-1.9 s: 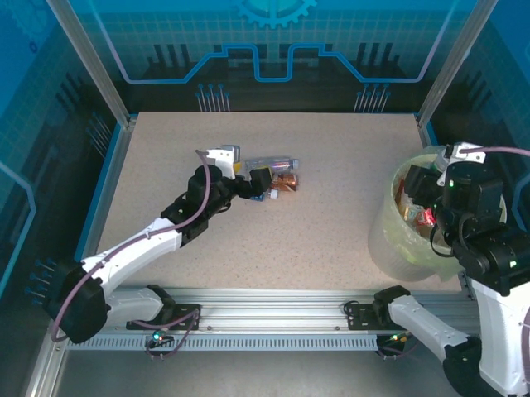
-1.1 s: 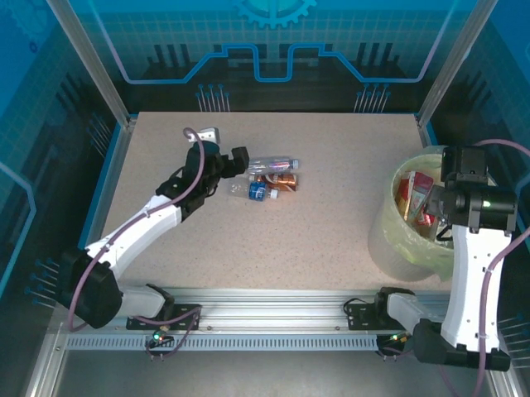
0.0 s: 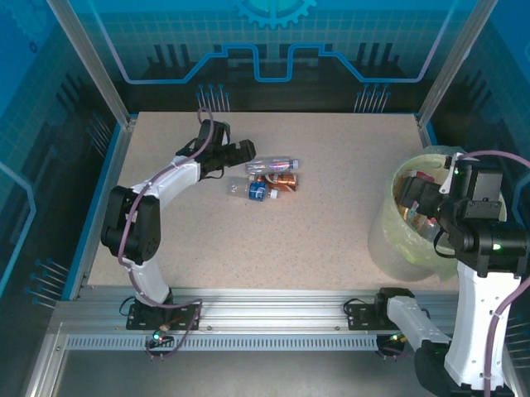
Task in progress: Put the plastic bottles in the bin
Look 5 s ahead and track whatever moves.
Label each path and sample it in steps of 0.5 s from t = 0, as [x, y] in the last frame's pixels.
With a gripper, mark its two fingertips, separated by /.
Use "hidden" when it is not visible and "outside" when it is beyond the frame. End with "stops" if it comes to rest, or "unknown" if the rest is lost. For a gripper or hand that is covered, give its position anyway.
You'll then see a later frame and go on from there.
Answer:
clear bottle with blue label: [253, 191] [253, 191] [256, 199] [265, 211] [270, 214] [281, 196] [292, 177] [301, 166] [310, 166] [327, 168] [344, 171]
robot's left gripper: [226, 159]/[250, 151] [240, 167]/[261, 160] [237, 189]/[256, 182] [245, 206]/[270, 212] [249, 226]/[264, 234] [258, 216]/[273, 223] [281, 195]/[293, 200] [298, 191]/[304, 197] [302, 195]/[307, 201] [304, 195]/[309, 202] [286, 184]/[298, 187]
robot's right gripper: [411, 187]/[451, 199] [355, 189]/[387, 186] [327, 190]/[357, 181] [325, 188]/[357, 177] [329, 183]/[363, 174] [333, 181]/[367, 175] [315, 186]/[344, 176] [292, 173]/[315, 168] [287, 168]/[303, 163] [292, 169]/[306, 166] [327, 166]/[346, 164]

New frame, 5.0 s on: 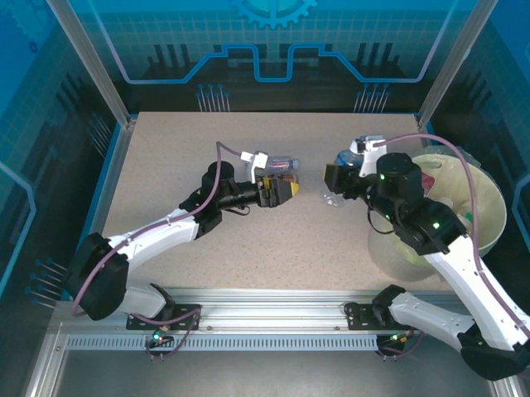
clear bottle with blue label: [345, 171] hidden hidden hidden hidden hidden [460, 233] stops
brown coffee bottle: [275, 181] [275, 181] [275, 181] [275, 181] [275, 181] [275, 181] [275, 181] [279, 183] [284, 186] [287, 187] [289, 188]
robot's left gripper: [284, 184]/[297, 187] [269, 183]/[286, 182] [262, 184]/[281, 181] [254, 185]/[274, 180] [247, 189]/[268, 181] [249, 188]/[271, 180] [261, 168]/[285, 167] [267, 174]/[290, 177] [273, 185]/[295, 191] [269, 201]/[287, 210] [274, 206]/[282, 210]
robot's right gripper: [330, 166]/[350, 164] [389, 169]/[415, 170] [428, 169]/[455, 174] [439, 195]/[471, 205] [433, 191]/[475, 206] [392, 178]/[430, 187] [367, 179]/[400, 180] [368, 180]/[401, 180] stops

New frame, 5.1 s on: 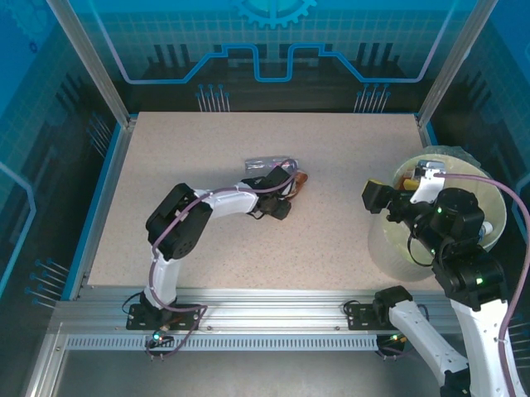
brown coffee bottle: [290, 188] [299, 173] [312, 161] [327, 165] [332, 171] [334, 173] [360, 175] hidden hidden hidden [443, 177]
robot's left gripper: [275, 206]/[283, 210] [285, 194]/[293, 197] [301, 186]/[307, 190] [317, 191]/[321, 196] [322, 200]/[324, 204] [321, 201]/[324, 206] [316, 195]/[325, 207] [304, 184]/[321, 196] [291, 178]/[309, 185] [274, 169]/[296, 173] [252, 156]/[277, 151]
robot's right gripper: [370, 180]/[404, 182] [357, 182]/[388, 180] [343, 173]/[369, 174] [327, 159]/[348, 164] [323, 156]/[340, 158] [324, 158]/[336, 159] [348, 156]/[364, 156] [408, 155]/[432, 156] [459, 166]/[485, 168] [447, 166]/[488, 167] [440, 164]/[486, 173]

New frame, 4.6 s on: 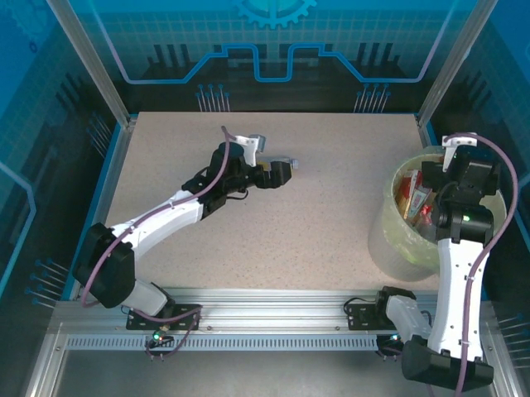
brown coffee bottle: hidden [443, 177] [445, 179] hidden hidden hidden hidden hidden hidden hidden [447, 194]
clear bottle with pink markings: [272, 165] [272, 165] [272, 165] [272, 165] [272, 167] [272, 175] [273, 180] [278, 180] [272, 177] [295, 139] [311, 142]
robot's left gripper: [267, 166]/[290, 168] [250, 152]/[275, 145] [253, 130]/[277, 122] [266, 128]/[288, 126] [267, 146]/[289, 145] [258, 168]/[280, 168] [258, 188]/[279, 195] [264, 192]/[279, 199] [262, 194]/[273, 198] [290, 162]/[299, 167] [308, 170]/[312, 176]
robot's right gripper: [439, 165]/[484, 167] [440, 166]/[485, 177] [459, 174]/[498, 186] [459, 178]/[501, 194] [396, 161]/[431, 167] [371, 166]/[403, 165] [370, 164]/[402, 164] [373, 163]/[405, 164] [368, 166]/[400, 166] [352, 163]/[379, 161] [318, 161]/[337, 154]

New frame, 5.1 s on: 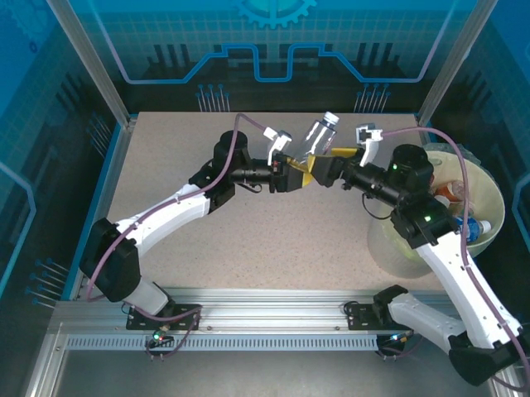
clear bottle with green label: [431, 219] [431, 219] [431, 219] [431, 219] [431, 219] [431, 219] [431, 219] [431, 219] [431, 219] [447, 224] [467, 229]
clear bottle with blue label: [458, 231] [458, 231] [458, 231] [458, 231] [458, 231] [458, 231] [458, 231] [458, 231] [458, 231] [474, 237] [494, 244]
brown coffee bottle: [447, 194] [447, 194] [447, 194] hidden hidden [447, 194] [447, 194] [447, 194] [447, 194] [461, 198] [478, 204]
clear bottle with pink markings: [315, 143] [318, 143] [339, 147] [414, 156] hidden hidden hidden hidden [461, 189] [478, 194] [499, 201]
bin with pale green liner: [436, 213] [436, 213] [436, 213] [436, 213] [436, 213] [436, 213] [436, 213] [436, 213] [436, 213] [450, 218] [467, 224]
robot's left gripper: [309, 171]/[312, 177] [311, 172]/[312, 179] [309, 172]/[313, 183] [287, 161]/[304, 173] [256, 153]/[277, 157] [246, 152]/[269, 152] [212, 152]/[239, 146] [172, 161]/[203, 150] [137, 190]/[163, 173] [142, 194]/[169, 180] [159, 187]/[186, 179]
robot's right gripper: [311, 157]/[332, 151] [302, 140]/[321, 141] [319, 143]/[330, 143] [439, 147]/[460, 151] [464, 164]/[485, 167] [441, 158]/[487, 162] [383, 147]/[426, 145] [287, 152]/[320, 140] [281, 173]/[311, 173] [319, 187]/[347, 192] [351, 181]/[379, 187]

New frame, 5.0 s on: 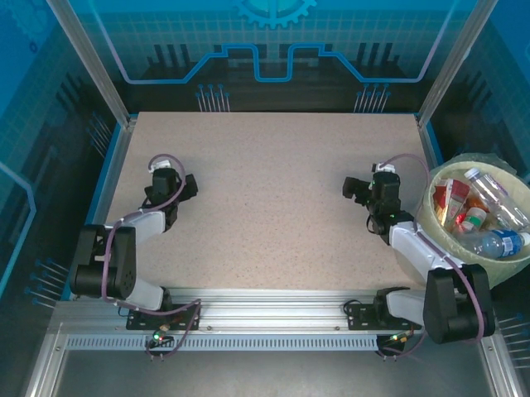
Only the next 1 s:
robot's left gripper: [159, 188]/[186, 180] [167, 194]/[195, 191] [167, 187]/[195, 184]
robot's right gripper: [351, 181]/[379, 187] [351, 185]/[380, 187] [341, 187]/[369, 183]

